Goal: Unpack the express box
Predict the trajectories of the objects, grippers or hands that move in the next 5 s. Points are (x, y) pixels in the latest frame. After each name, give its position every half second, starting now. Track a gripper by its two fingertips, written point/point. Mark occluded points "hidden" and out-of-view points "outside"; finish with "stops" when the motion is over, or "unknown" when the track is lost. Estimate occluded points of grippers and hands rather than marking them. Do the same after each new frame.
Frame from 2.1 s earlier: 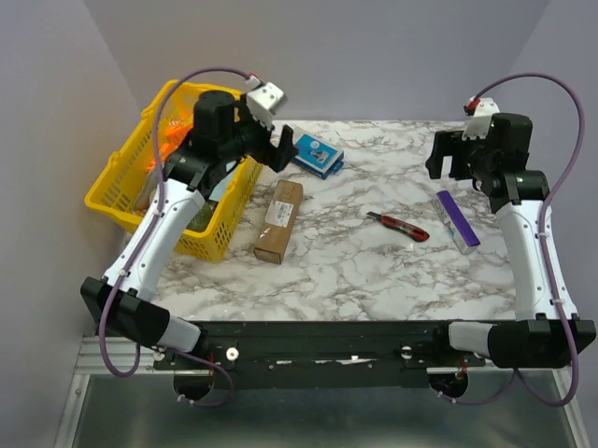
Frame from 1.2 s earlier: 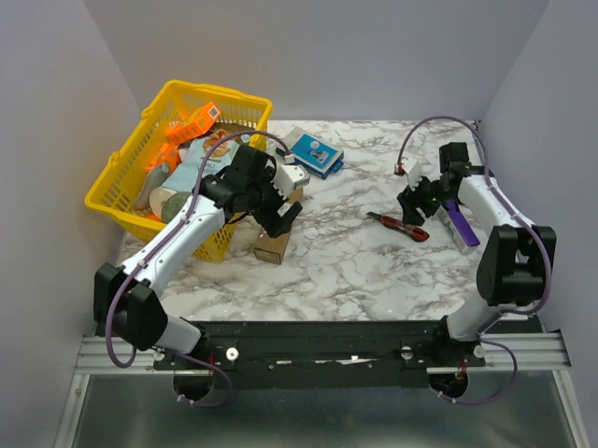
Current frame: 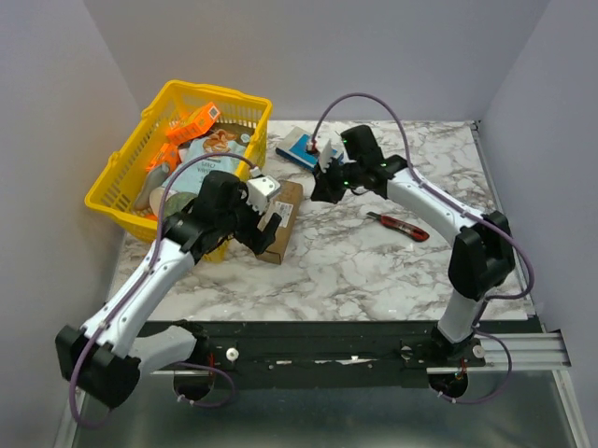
brown cardboard box: (278, 221) (278, 221) (283, 222) (302, 227) stops
red and black utility knife: (400, 227) (400, 227) hidden hidden (400, 227) (400, 226) (400, 225) (390, 220) (349, 197) (341, 197) (335, 198)
robot's left gripper: (252, 216)/(274, 238) (241, 206)/(266, 228) (242, 202)/(267, 225) (245, 198)/(270, 221) (252, 198)/(275, 223) (257, 195)/(278, 220) (260, 191)/(281, 216) (268, 193)/(288, 218) (310, 163)/(327, 186) (323, 179)/(338, 200) (323, 192)/(332, 207)
robot's right gripper: (310, 199)/(310, 199) (285, 217)/(285, 217) (293, 218)/(293, 218) (325, 236)/(325, 236) (400, 207)/(417, 194) (406, 226)/(417, 212) (404, 239)/(412, 225) (400, 232)/(405, 223) (362, 203)/(365, 190) (349, 204)/(349, 190) (346, 201)/(346, 188)

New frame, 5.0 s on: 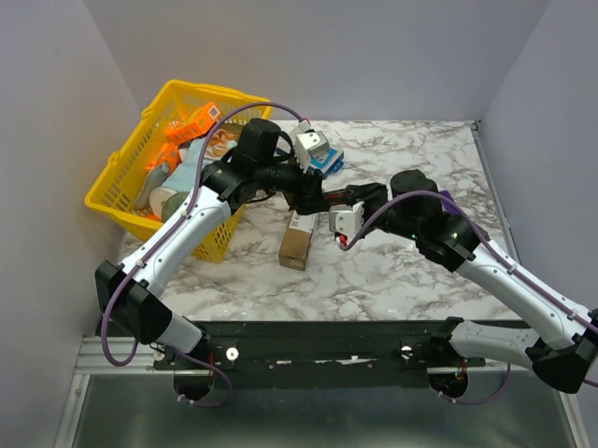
red and black utility knife: (335, 198) (325, 199) (329, 208) (351, 179) (356, 175) (357, 177) (357, 184) (363, 191) (368, 189) stops
robot's left gripper: (323, 192)/(332, 207) (330, 201)/(331, 201) (314, 212)/(314, 215) (338, 184)/(339, 187) (352, 178)/(353, 181) (359, 178)/(359, 182) (363, 186)/(362, 189) (370, 192)/(369, 196) (377, 188)/(377, 192) stops
robot's right gripper: (346, 201)/(346, 188) (345, 202)/(345, 189) (370, 127)/(388, 96) (370, 177)/(370, 155) (367, 172)/(366, 163) (368, 169)/(368, 165) (364, 176)/(364, 172) (364, 197)/(368, 174) (365, 198)/(369, 179) (366, 189)/(368, 180) (367, 189)/(369, 179)

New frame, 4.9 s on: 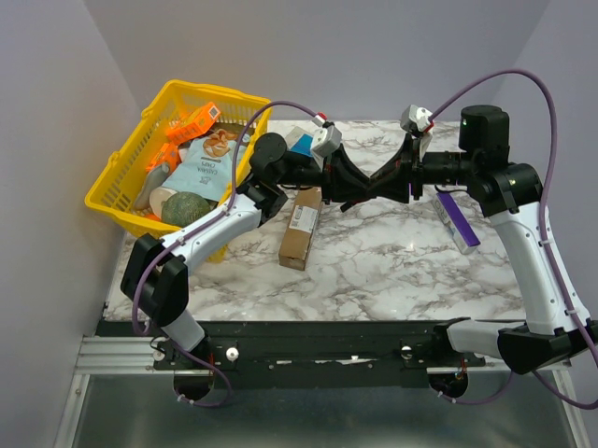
red and black utility knife: (370, 189) (370, 187) (370, 186) (368, 186) (366, 186) (366, 186) (366, 185) (365, 183) (366, 179) (367, 180) (370, 173)
robot's left gripper: (379, 188)/(378, 192) (380, 187)/(379, 191) (379, 185)/(378, 189) (376, 184)/(375, 189) (372, 187)/(371, 192) (372, 187)/(371, 192) (372, 187)/(371, 192) (370, 184)/(369, 190) (366, 183)/(366, 186) (367, 184)/(366, 188) (365, 177)/(365, 183)
robot's right gripper: (366, 189)/(369, 179) (368, 188)/(370, 178) (369, 187)/(371, 177) (368, 185)/(370, 176) (370, 184)/(375, 166) (368, 183)/(371, 170) (367, 185)/(369, 177) (367, 181)/(369, 176) (370, 174)/(371, 169) (370, 176)/(371, 171) (373, 169)/(376, 165)

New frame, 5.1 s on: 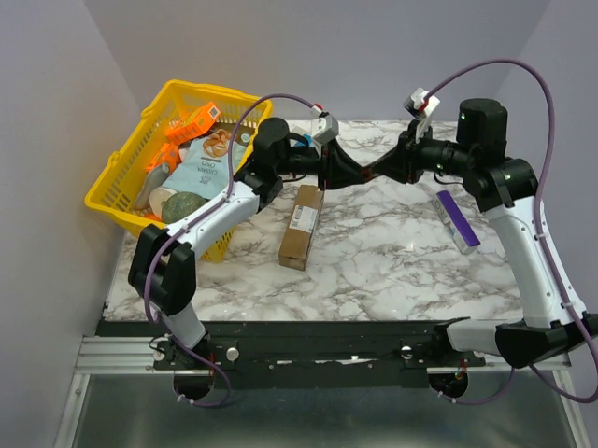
brown cardboard box: (302, 227) (302, 227) (302, 227) (307, 227) (311, 227) (312, 227) (323, 233) (347, 245) stops
red and black utility knife: (371, 171) (395, 174) (400, 180) (403, 179) (404, 176) (400, 171) (398, 182) (402, 179) (386, 186) (362, 200) (351, 191)
robot's left gripper: (363, 170)/(364, 176) (290, 207)/(290, 207) (266, 238)/(266, 238) (315, 256)/(315, 256) (298, 188)/(307, 199) (279, 197)/(298, 206) (297, 203)/(312, 215) (317, 199)/(332, 213) (321, 205)/(335, 215) (322, 210)/(333, 216) (322, 210)/(332, 215)
robot's right gripper: (377, 163)/(380, 160) (392, 169)/(396, 166) (397, 176)/(401, 174) (403, 181)/(408, 179) (399, 171)/(403, 169) (395, 167)/(399, 165) (394, 180)/(398, 178) (397, 175)/(401, 173) (383, 182)/(387, 180) (359, 196)/(362, 194) (348, 189)/(351, 187)

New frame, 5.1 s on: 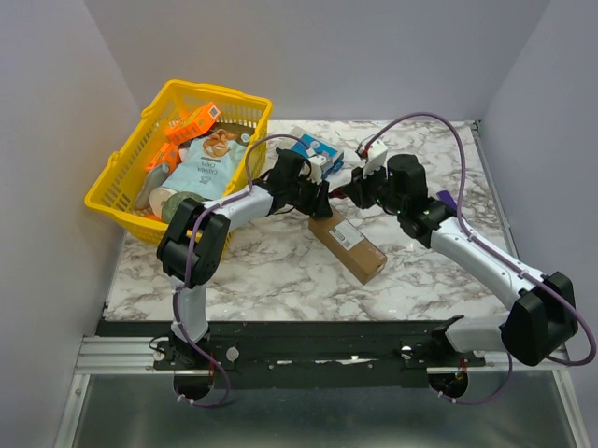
red and black utility knife: (349, 189) (348, 189) (347, 191) (346, 192) (346, 191) (346, 192) (346, 192) (345, 192) (348, 196) (351, 200) (357, 205)
robot's right gripper: (345, 187)/(348, 184) (340, 186)/(344, 183) (340, 188)/(343, 185) (339, 192)/(342, 189) (338, 190)/(341, 187) (338, 191)/(341, 188) (337, 193)/(340, 189) (337, 193)/(340, 190) (340, 195)/(343, 192) (345, 199)/(348, 196) (352, 207)/(355, 203)

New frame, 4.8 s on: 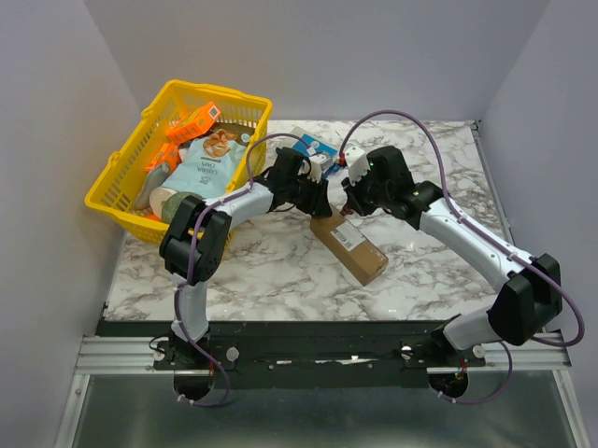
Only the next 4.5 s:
red and black utility knife: (354, 203) (361, 209) (370, 219) (380, 229) (387, 235) (395, 244) (401, 248) (379, 195) (364, 186) (353, 190)
robot's right gripper: (348, 203)/(352, 200) (357, 210)/(360, 207) (367, 222)/(371, 219) (375, 229)/(378, 226) (383, 235)/(386, 232) (390, 243)/(393, 240) (397, 251)/(401, 248) (379, 187)/(383, 184) (348, 183)/(352, 181) (346, 190)/(350, 187)

